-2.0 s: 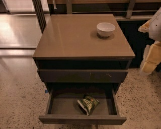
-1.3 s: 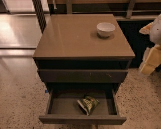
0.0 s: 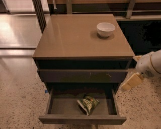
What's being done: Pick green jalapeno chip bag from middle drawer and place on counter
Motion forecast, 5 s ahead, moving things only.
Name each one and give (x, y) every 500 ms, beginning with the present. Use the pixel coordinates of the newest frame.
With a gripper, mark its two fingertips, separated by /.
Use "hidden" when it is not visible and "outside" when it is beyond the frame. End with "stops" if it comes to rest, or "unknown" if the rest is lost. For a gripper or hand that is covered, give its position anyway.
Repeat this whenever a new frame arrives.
robot gripper: (120, 90)/(133, 58) (115, 97)/(129, 68) (107, 103)/(122, 78) (106, 104)/(121, 80) (105, 105)/(121, 83) (100, 108)/(114, 89) (94, 109)/(107, 92) (95, 108)/(108, 91) (91, 107)/(105, 91) (87, 106)/(100, 91) (84, 105)/(96, 92)

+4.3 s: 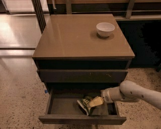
robot gripper: (88, 106)/(101, 91) (85, 106)/(98, 92) (82, 105)/(94, 92) (80, 106)/(92, 93) (79, 107)/(91, 95) (78, 109)/(90, 96) (79, 109)/(88, 99) (80, 107)/(85, 101) (82, 106)/(85, 101) (83, 105)/(87, 100) (85, 104)/(89, 98)

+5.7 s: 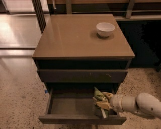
green jalapeno chip bag: (101, 103) (102, 102) (100, 99) (98, 92) (96, 85) (96, 82) (96, 80) (97, 69) (97, 59) (97, 48) (95, 43)
robot gripper: (95, 103)/(99, 95) (96, 102)/(99, 95) (94, 99)/(98, 90) (91, 94)/(95, 84) (89, 87)/(93, 75) (89, 85)/(94, 72) (90, 83)/(95, 70) (90, 72)/(95, 59) (90, 61)/(95, 49) (90, 50)/(94, 38) (89, 44)/(93, 33)

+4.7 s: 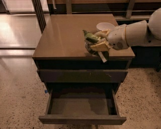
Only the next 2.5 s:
green jalapeno chip bag: (96, 45) (94, 42) (93, 40) (92, 41) (91, 42) (89, 45)
robot gripper: (90, 47)/(94, 35) (88, 42)/(92, 32) (87, 41)/(91, 31) (86, 41)/(90, 32) (86, 42)/(89, 32) (86, 49)/(95, 26)

